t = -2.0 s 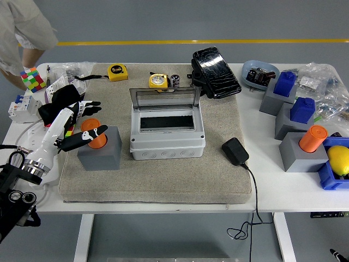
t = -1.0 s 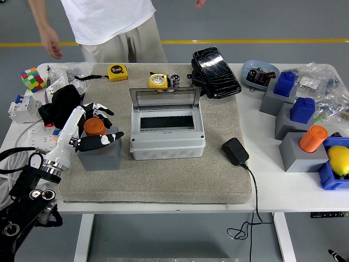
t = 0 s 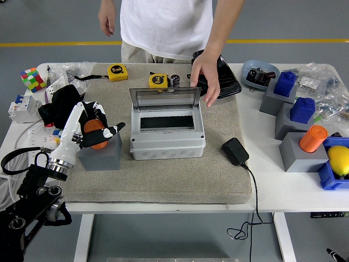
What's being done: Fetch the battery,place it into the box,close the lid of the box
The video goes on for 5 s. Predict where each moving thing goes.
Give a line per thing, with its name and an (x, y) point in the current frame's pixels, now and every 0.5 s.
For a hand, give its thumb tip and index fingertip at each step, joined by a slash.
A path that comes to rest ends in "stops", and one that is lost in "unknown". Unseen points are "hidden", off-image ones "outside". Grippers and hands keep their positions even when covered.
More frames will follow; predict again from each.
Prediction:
orange cylindrical battery: (97, 134) (98, 132) (115, 119) (148, 121) (165, 124) (167, 124) (166, 123) (164, 123) stops
left robot hand: (124, 124)/(105, 116) (127, 119)/(109, 117) (150, 115)/(132, 111) (178, 127)/(170, 114) (190, 137)/(188, 119) (191, 137)/(190, 119) (193, 138)/(192, 115) (199, 137)/(193, 111) (195, 127)/(187, 108) (176, 134)/(168, 114) (171, 148)/(165, 124)
human hand on the left: (112, 31)/(111, 35) (113, 40)/(111, 45) (111, 43)/(109, 48) stops
human hand on the right: (193, 85)/(206, 101) (186, 96)/(200, 109) stops

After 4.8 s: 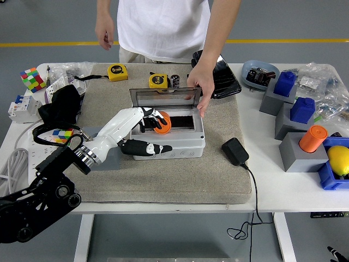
orange cylindrical battery: (162, 123) (161, 122) (166, 122) (170, 123) (170, 123) (171, 122) hidden hidden hidden hidden hidden
left robot hand: (171, 148)/(166, 123) (171, 147)/(165, 125) (175, 141)/(169, 117) (179, 137)/(173, 112) (181, 143)/(176, 119) (180, 147)/(175, 123) (166, 135)/(159, 111) (155, 119)/(147, 95) (169, 107)/(164, 81) (176, 116)/(171, 85) (177, 130)/(173, 99)
human hand on the right: (186, 98)/(198, 108) (186, 98)/(198, 108) (186, 98)/(198, 108) (185, 98)/(198, 109) (185, 98)/(198, 109) (185, 98)/(198, 109) (185, 98)/(198, 109) (185, 98)/(199, 109) (185, 100)/(203, 114) (186, 100)/(203, 121) (185, 100)/(204, 119)

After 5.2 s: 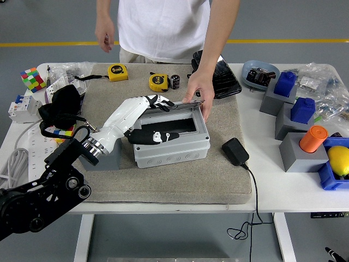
left robot hand: (178, 135)/(173, 104) (178, 143)/(173, 116) (165, 108)/(158, 78) (126, 79)/(114, 53) (90, 66)/(76, 46) (79, 62)/(65, 43) (77, 59)/(63, 41) (79, 56)/(65, 38) (84, 56)/(70, 38) (87, 57)/(73, 37) (88, 57)/(74, 37)
right robot hand: (330, 261)/(326, 248) (330, 261)/(326, 249) (329, 261)/(325, 249) (328, 261)/(324, 249) (329, 261)/(325, 251) (334, 261)/(329, 250) (338, 261)/(333, 246) (340, 261)/(336, 243) (340, 261)/(336, 243) stops
human hand on the left: (112, 45)/(110, 51) (111, 46)/(110, 51) (112, 39)/(110, 44) (63, 17)/(60, 22) outside outside outside outside outside outside outside
human hand on the right: (184, 100)/(205, 119) (184, 99)/(203, 116) (187, 101)/(205, 120) (77, 33)/(80, 46) outside outside outside outside outside outside outside

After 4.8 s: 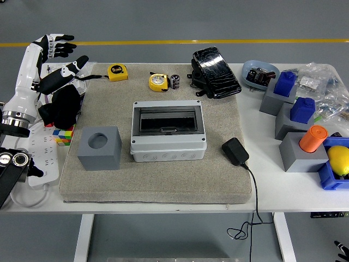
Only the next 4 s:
right robot hand: (339, 261)/(335, 241) (338, 261)/(334, 241) (338, 261)/(334, 241) (335, 261)/(331, 239) (333, 261)/(328, 241) (333, 261)/(329, 244) stops

